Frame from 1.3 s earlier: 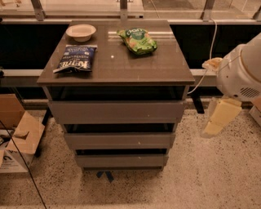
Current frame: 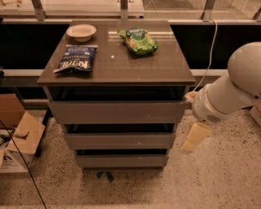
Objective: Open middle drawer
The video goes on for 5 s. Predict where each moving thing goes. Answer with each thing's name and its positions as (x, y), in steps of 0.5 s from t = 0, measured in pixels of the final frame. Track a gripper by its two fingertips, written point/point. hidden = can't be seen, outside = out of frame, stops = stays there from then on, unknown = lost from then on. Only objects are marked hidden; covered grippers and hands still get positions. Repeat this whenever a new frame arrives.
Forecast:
gripper: (186, 96)/(186, 152) (179, 106)/(177, 159) (174, 113)/(168, 164) (171, 119)/(160, 167) (170, 123)/(157, 167) (168, 128)/(154, 168) (163, 128)/(148, 167) (157, 128)/(143, 165) (152, 126)/(138, 160) (148, 124)/(135, 155) (147, 123)/(133, 152)

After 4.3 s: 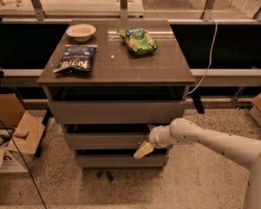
gray drawer: (119, 138) (119, 138) (119, 138) (119, 139) (119, 139) (119, 140) (119, 140) (119, 141) (119, 142) (119, 144) (119, 146)
gripper: (149, 125)/(135, 157) (147, 123)/(133, 153) (145, 126)/(134, 149) (143, 129)/(134, 146) (143, 130)/(134, 147) (142, 131)/(133, 149) (148, 127)/(135, 155) (150, 132)/(139, 159) (147, 139)/(141, 158) (148, 143)/(144, 156) (149, 147)/(146, 158)

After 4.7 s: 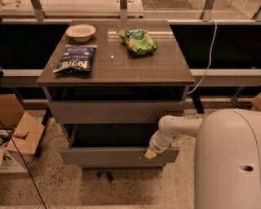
gray drawer: (119, 145) (119, 146) (119, 147) (119, 148) (119, 149) (119, 149) (119, 150) (119, 152) (119, 155) (119, 157) (119, 159)
gripper: (148, 145)/(146, 156) (149, 148)/(146, 159) (150, 148)/(145, 165) (152, 147)/(144, 172) (154, 145)/(143, 178) (156, 150)/(146, 186) (155, 155)/(148, 186) (154, 161)/(150, 181) (154, 166)/(152, 180) (155, 169)/(153, 182) (155, 171)/(152, 187)

